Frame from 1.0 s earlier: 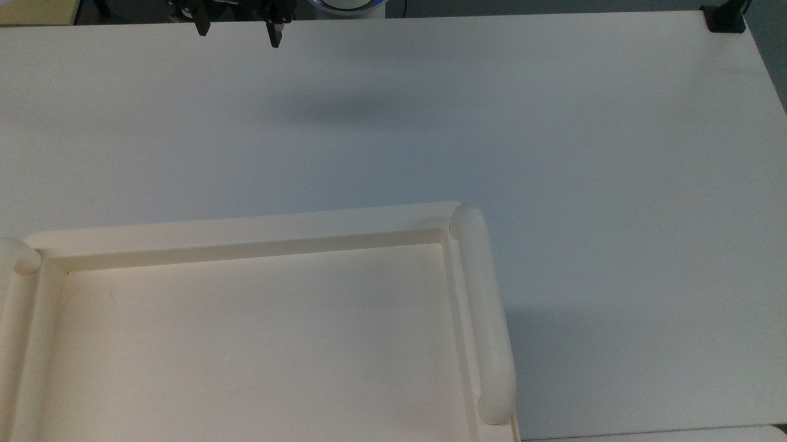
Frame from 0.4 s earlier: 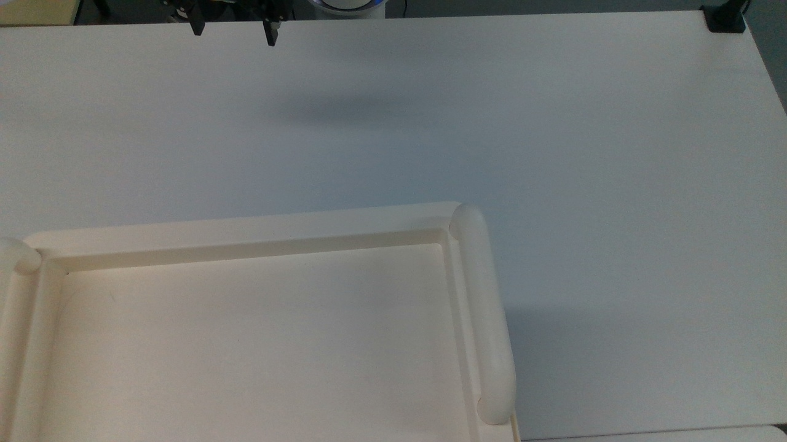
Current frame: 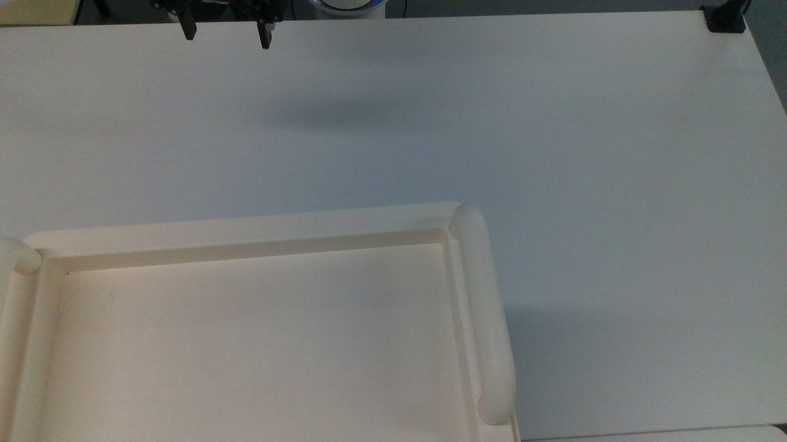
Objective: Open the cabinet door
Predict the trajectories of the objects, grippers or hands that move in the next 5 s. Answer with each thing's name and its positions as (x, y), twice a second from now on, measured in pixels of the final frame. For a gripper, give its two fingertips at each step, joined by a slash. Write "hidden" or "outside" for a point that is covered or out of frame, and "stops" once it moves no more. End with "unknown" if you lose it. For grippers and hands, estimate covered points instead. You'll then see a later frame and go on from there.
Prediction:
gripper: (200, 44)/(268, 52) (243, 109)/(313, 107) (315, 195)/(384, 188) (359, 225)/(406, 220) (383, 247)/(403, 245) (388, 247)/(401, 245) (381, 247)/(402, 245) (365, 248)/(404, 246) (386, 251)/(404, 251) (388, 251)/(403, 250) (380, 213)/(394, 212)

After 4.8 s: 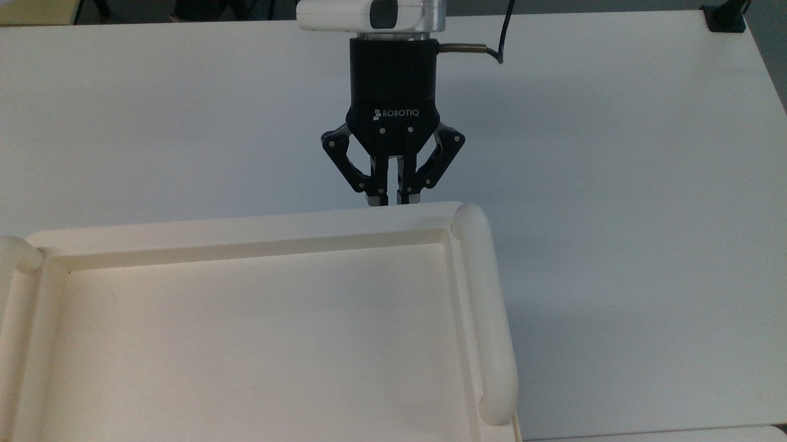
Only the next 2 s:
white cabinet door: hidden hidden (204, 172) (141, 165) (107, 172)
gripper: (385, 233)/(399, 232) (354, 174)/(373, 170) (189, 44)/(264, 27) outside (209, 5)/(277, 16)

